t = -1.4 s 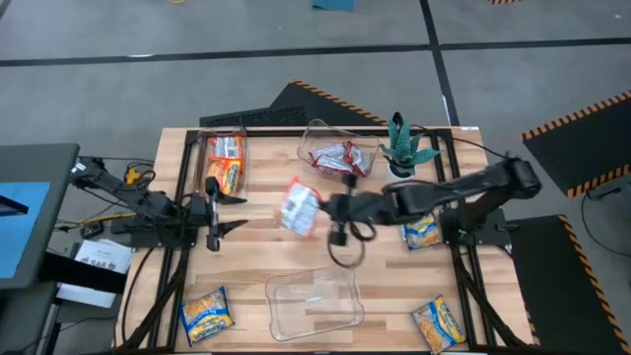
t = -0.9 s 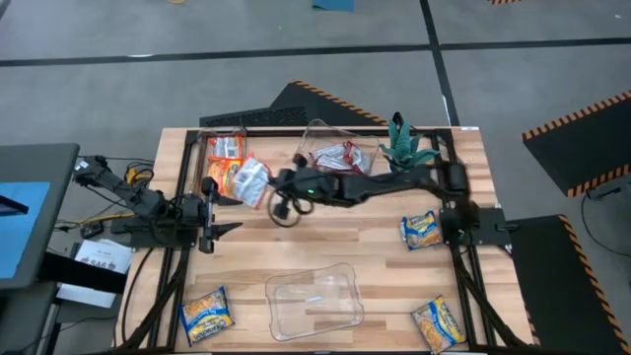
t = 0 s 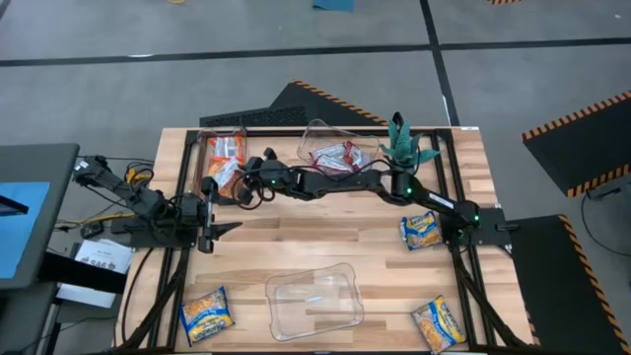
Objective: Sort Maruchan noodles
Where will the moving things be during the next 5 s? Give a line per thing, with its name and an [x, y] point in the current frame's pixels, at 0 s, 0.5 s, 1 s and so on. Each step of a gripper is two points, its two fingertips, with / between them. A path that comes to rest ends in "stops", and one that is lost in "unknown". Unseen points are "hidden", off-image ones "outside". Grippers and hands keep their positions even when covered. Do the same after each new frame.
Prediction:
robot's left gripper: [242, 203]/[242, 222] [243, 204]/[243, 223] [243, 210]/[242, 229] [247, 205]/[245, 223] [247, 264]/[241, 281] [227, 296]/[222, 312] [224, 288]/[218, 302] [224, 289]/[221, 297] [227, 287]/[227, 287] [234, 281]/[234, 283] [219, 268]/[231, 281]
robot's right gripper: [236, 170]/[238, 167] [245, 172]/[250, 162] [294, 204]/[296, 193] [332, 230]/[337, 219] stops

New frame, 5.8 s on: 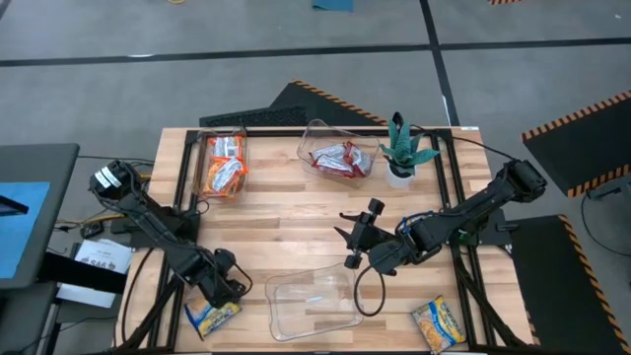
blue noodle packet: [211, 313] [216, 297] [248, 276] [291, 290] [309, 295] [323, 299] stops
robot's left gripper: [221, 283]/[235, 292] [228, 280]/[228, 280] [263, 232]/[263, 232] [304, 278]/[304, 278] [307, 278]/[307, 282] [299, 281]/[297, 296] [276, 252]/[277, 268] [289, 240]/[283, 254] [274, 250]/[266, 265] [268, 240]/[263, 255] [268, 240]/[263, 255]
robot's right gripper: [334, 228]/[339, 216] [334, 227]/[339, 216] [334, 227]/[339, 216] [335, 227]/[339, 216] [335, 227]/[339, 216] [335, 227]/[339, 216] [335, 231]/[340, 220] [336, 229]/[341, 218] [365, 227]/[372, 217] [403, 222]/[412, 217] [408, 221]/[417, 216]

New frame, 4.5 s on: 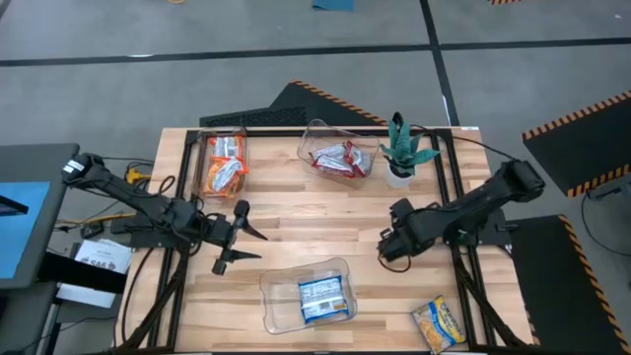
blue noodle packet: [422, 231] [422, 231] [422, 231] [424, 232] [418, 244] [395, 239] [338, 274] [321, 297] stops
robot's left gripper: [268, 240]/[263, 255] [268, 240]/[263, 255] [268, 240]/[263, 255] [268, 240]/[263, 255] [268, 239]/[263, 255] [268, 240]/[263, 255] [263, 222]/[260, 238] stops
robot's right gripper: [403, 222]/[412, 217] [408, 221]/[417, 216] [400, 219]/[409, 215] [403, 224]/[411, 220] [405, 223]/[405, 223] [382, 222]/[382, 222] [329, 265]/[329, 265] [312, 293]/[312, 293] [322, 290]/[322, 287] [332, 301]/[331, 285] [404, 303]/[412, 290]

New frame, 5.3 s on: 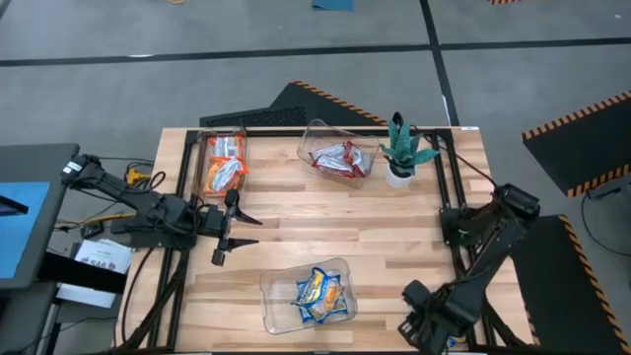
blue noodle packet: [439, 324] [439, 324] [441, 325] [444, 329] [421, 316] [394, 305] [354, 304] [313, 304] [281, 306] [282, 314] [283, 314]
robot's right gripper: [415, 320]/[426, 311] [411, 319]/[422, 310] [414, 324]/[423, 314] [414, 318]/[418, 313] [411, 303]/[411, 303] [383, 278]/[383, 278] [316, 269]/[316, 269] [277, 285]/[277, 285] [271, 297]/[272, 293] [294, 278]/[297, 263] [367, 235]/[373, 225]

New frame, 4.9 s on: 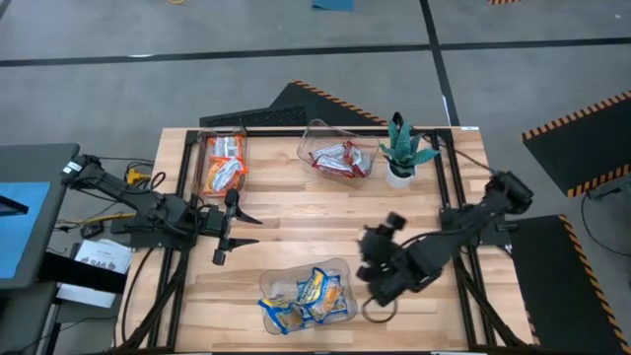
robot's left gripper: [262, 224]/[260, 240] [258, 201]/[259, 216] [257, 197]/[257, 197] [254, 206]/[254, 206] [248, 207]/[248, 207] [247, 209]/[247, 209] [247, 212]/[247, 212] stops
robot's right gripper: [355, 240]/[362, 228] [390, 212]/[390, 212] [377, 205]/[377, 205] [372, 199]/[372, 199] [380, 206]/[380, 206] [382, 212]/[382, 212] [395, 199]/[395, 199] [394, 202]/[394, 202] stops

